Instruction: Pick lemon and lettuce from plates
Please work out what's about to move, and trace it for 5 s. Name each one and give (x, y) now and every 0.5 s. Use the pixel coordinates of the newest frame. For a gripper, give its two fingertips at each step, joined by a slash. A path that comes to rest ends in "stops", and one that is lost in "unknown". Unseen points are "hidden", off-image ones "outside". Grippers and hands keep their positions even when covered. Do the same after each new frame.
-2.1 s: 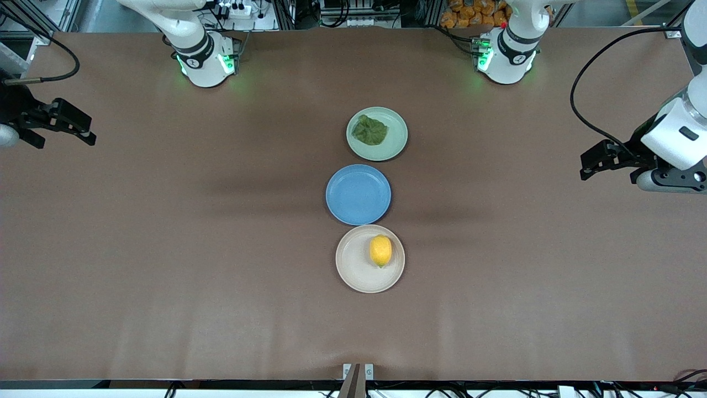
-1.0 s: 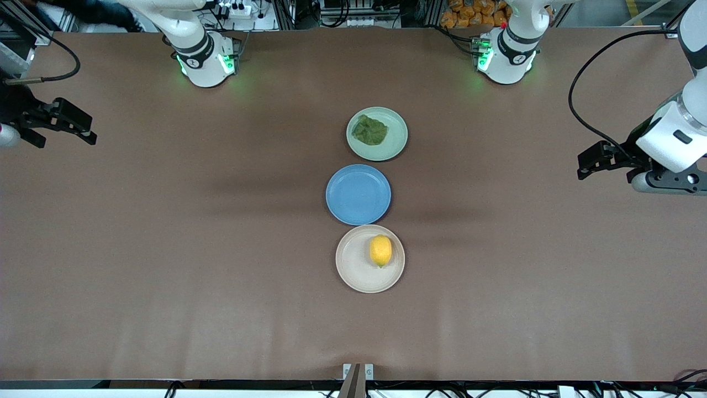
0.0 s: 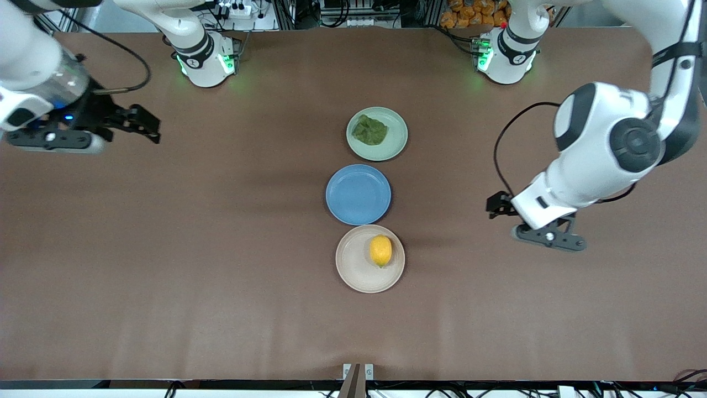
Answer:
yellow lemon: (380, 250) (380, 250) (380, 250) (380, 250) (380, 250) (380, 250) (380, 250) hidden (393, 251) (428, 250) (477, 249)
robot's left gripper: (492, 216)/(530, 224) (425, 228)/(460, 230) (386, 241)/(418, 244) (377, 248)/(407, 250) (365, 250)/(394, 251) (364, 252)/(392, 253) (365, 254)/(393, 254) (370, 257)/(389, 258) (382, 256)/(401, 255) (417, 256)/(438, 255) (471, 258)/(493, 256)
robot's right gripper: (113, 138)/(157, 139) (208, 129)/(248, 136) (282, 125)/(316, 137) (329, 126)/(358, 140) (352, 118)/(376, 133) (356, 116)/(378, 133) (357, 123)/(378, 139) stops

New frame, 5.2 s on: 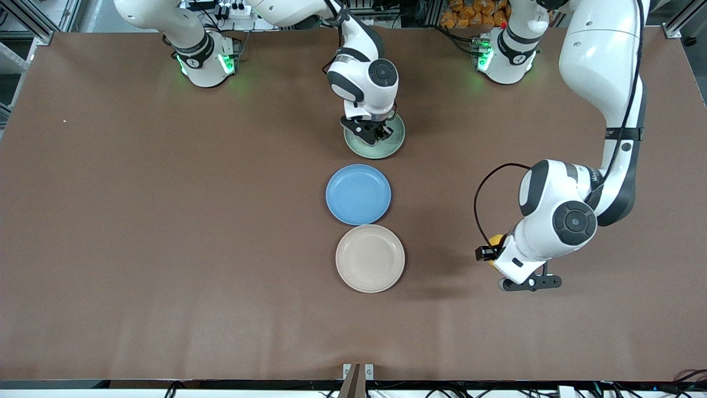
green lettuce leaf: (369, 129) (366, 136) (363, 143) (353, 152) (307, 178) (261, 205) (217, 228) (185, 226) (181, 235) (187, 239) (189, 239)
robot's left gripper: (484, 258)/(506, 256) (494, 255)/(514, 252) (493, 253)/(512, 250) (493, 253)/(515, 250) (498, 257)/(529, 253) (518, 259)/(552, 255) (534, 258)/(569, 254) (546, 240)/(582, 237) (560, 193)/(599, 190) (583, 168)/(626, 167) (595, 158)/(641, 158)
robot's right gripper: (366, 130)/(376, 137) (371, 133)/(372, 134) (376, 136)/(377, 137) (357, 161)/(358, 162) (313, 194)/(314, 194) (266, 218)/(268, 218) (217, 231)/(218, 232) (186, 230)/(188, 230) (158, 230)/(163, 230) (141, 228)/(167, 232) (136, 215)/(169, 217)

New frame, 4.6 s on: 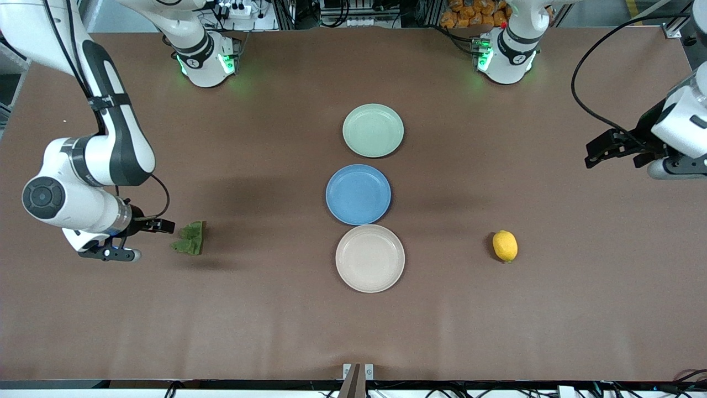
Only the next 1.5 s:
robot's right gripper: (138, 227)/(169, 230) (138, 208)/(172, 210) (137, 193)/(172, 194) (117, 187)/(153, 187)

